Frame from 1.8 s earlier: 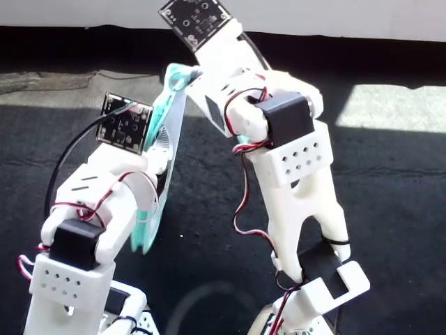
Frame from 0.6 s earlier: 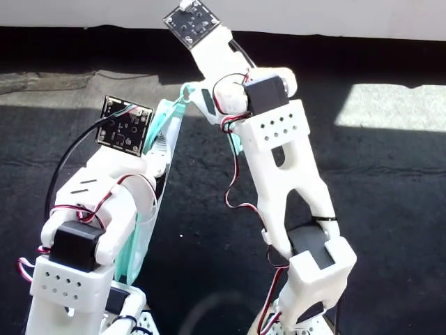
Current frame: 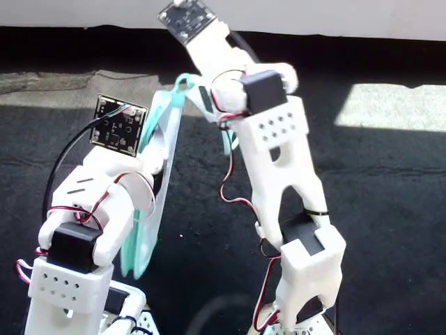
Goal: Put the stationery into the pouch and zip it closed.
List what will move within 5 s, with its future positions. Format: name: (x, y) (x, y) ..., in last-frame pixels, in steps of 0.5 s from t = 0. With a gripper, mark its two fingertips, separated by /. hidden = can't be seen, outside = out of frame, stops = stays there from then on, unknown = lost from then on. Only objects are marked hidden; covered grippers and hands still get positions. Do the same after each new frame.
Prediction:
translucent pouch with mint zipper: (152, 180) (177, 138) (174, 128) (171, 118) (169, 108) (192, 140) (199, 152) (192, 153) (188, 154) stops
left gripper: (152, 127)/(158, 128) (167, 98)/(174, 100) (162, 101)/(175, 105) (157, 104)/(176, 110) (153, 107)/(177, 115) (151, 104)/(176, 112) (136, 129)/(174, 139) (142, 142)/(185, 156) (151, 137)/(192, 153) (149, 133)/(188, 148) (147, 129)/(184, 143)
right gripper: (194, 85)/(199, 82) (195, 78)/(200, 75) (188, 80)/(193, 77) (181, 83)/(186, 78) (174, 85)/(179, 80) (177, 105)/(182, 100) (176, 111)/(182, 107) stops

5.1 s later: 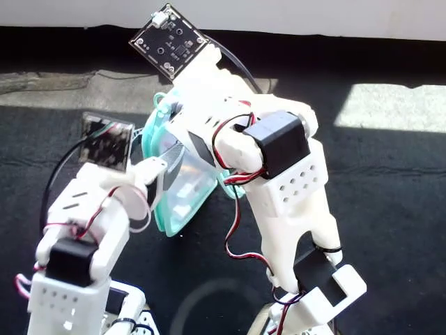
translucent pouch with mint zipper: (187, 154) (186, 154) (186, 154) (185, 150) (185, 144) (185, 138) (186, 135) (186, 134) (185, 134) (183, 134) (181, 135)
left gripper: (146, 128)/(183, 142) (155, 132)/(179, 141) (163, 136)/(175, 140) (167, 132)/(174, 135) (168, 124)/(175, 126) (169, 116)/(176, 118) (170, 107)/(177, 109) (171, 103)/(177, 104) (170, 103)/(176, 104) (167, 103)/(173, 104) (165, 103)/(171, 104)
right gripper: (174, 108)/(180, 104) (178, 100)/(184, 96) (182, 92)/(187, 88) (194, 97)/(201, 90) (211, 109)/(222, 98) (229, 121)/(243, 106) (215, 134)/(235, 114) (190, 138)/(212, 115) (182, 134)/(201, 110) (178, 138)/(195, 111) (176, 140)/(191, 111)

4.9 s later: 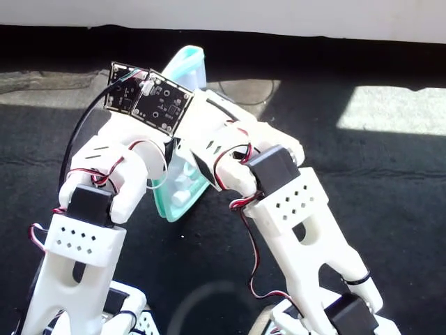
translucent pouch with mint zipper: (181, 135) (181, 134) (178, 134) (178, 135) (181, 134) (171, 122) (159, 112) (163, 123) (168, 133) (178, 141) (192, 146)
left gripper: (165, 103)/(171, 104) (164, 102)/(170, 103) (160, 101)/(167, 102) (160, 101)/(166, 102) (164, 102)/(170, 103) (161, 93)/(167, 96) (156, 87)/(163, 91) (161, 101)/(167, 105) (170, 112)/(177, 116) (191, 116)/(196, 120) (214, 117)/(219, 122)
right gripper: (176, 141)/(191, 111) (176, 137)/(191, 110) (171, 134)/(187, 107) (171, 134)/(185, 107) (191, 120)/(207, 94) (204, 120)/(226, 98) (200, 132)/(227, 114) (190, 134)/(215, 116) (208, 144)/(233, 128) (236, 159)/(263, 147) (242, 163)/(272, 156)

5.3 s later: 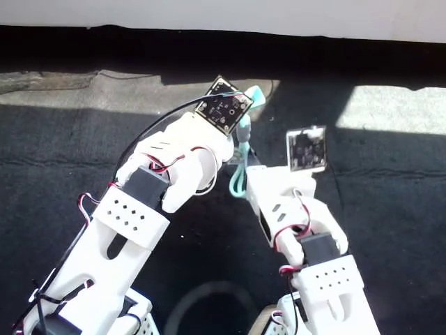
translucent pouch with mint zipper: (192, 145) (192, 145) (190, 144) (190, 144) (188, 142) (185, 140) (185, 141) (186, 142) (186, 140) stops
left gripper: (213, 115)/(218, 120) (213, 115)/(218, 120) (210, 113)/(215, 118) (209, 113)/(214, 118) (207, 111)/(212, 116) (204, 110)/(209, 115) (206, 112)/(211, 117) (207, 112)/(212, 117) (206, 110)/(211, 115) (204, 108)/(209, 113) (202, 107)/(207, 112)
right gripper: (248, 147)/(277, 143) (238, 131)/(268, 128) (234, 130)/(263, 127) (229, 136)/(255, 131) (224, 137)/(248, 130) (226, 128)/(247, 121) (235, 119)/(254, 113) (235, 125)/(252, 118) (230, 128)/(251, 121) (226, 127)/(248, 120) (224, 125)/(244, 117)

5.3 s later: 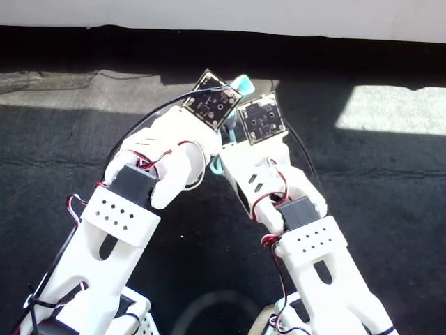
translucent pouch with mint zipper: (183, 137) (181, 135) (181, 135) (181, 135) (180, 136) (185, 139) (182, 137) (179, 139) (175, 136) (169, 136) (165, 137)
left gripper: (201, 106)/(206, 111) (198, 104)/(203, 109) (197, 104)/(202, 109) (197, 105)/(201, 110) (197, 107)/(201, 112) (204, 109)/(209, 114) (200, 106)/(205, 111) (187, 121)/(193, 125) (174, 130)/(179, 134) (160, 141)/(165, 144) (152, 148)/(158, 151)
right gripper: (222, 124)/(242, 116) (224, 116)/(244, 110) (224, 116)/(243, 110) (224, 116)/(242, 110) (228, 118)/(235, 114) (238, 119)/(243, 116) (243, 113)/(248, 111) (234, 102)/(239, 100) (224, 94)/(230, 91) (222, 80)/(228, 77) (222, 65)/(227, 62)

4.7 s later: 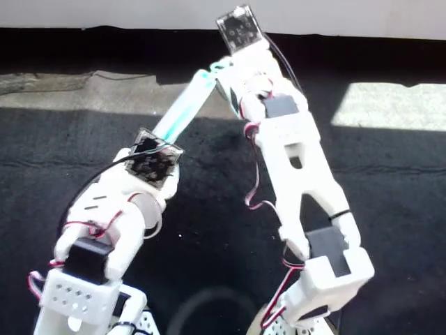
translucent pouch with mint zipper: (166, 138) (164, 135) (132, 124) (113, 99) (91, 66) (118, 78) (87, 71) (97, 75) (155, 99) (167, 119) (174, 128)
left gripper: (154, 149)/(160, 152) (151, 147)/(156, 151) (118, 114)/(124, 115) (85, 47)/(91, 48) (79, 28)/(86, 29) (119, 57)/(126, 58) (72, 46)/(78, 46) (91, 52)/(97, 53) (189, 89)/(194, 92) (193, 103)/(204, 107) (182, 102)/(197, 107)
right gripper: (224, 70)/(229, 68) (220, 61)/(226, 58) (209, 44)/(215, 40) (226, 45)/(232, 40) (197, 60)/(204, 54) (217, 51)/(247, 46) (322, 45)/(351, 47) (379, 59)/(407, 67) (365, 107)/(391, 113) (351, 138)/(375, 142) (346, 145)/(370, 149)

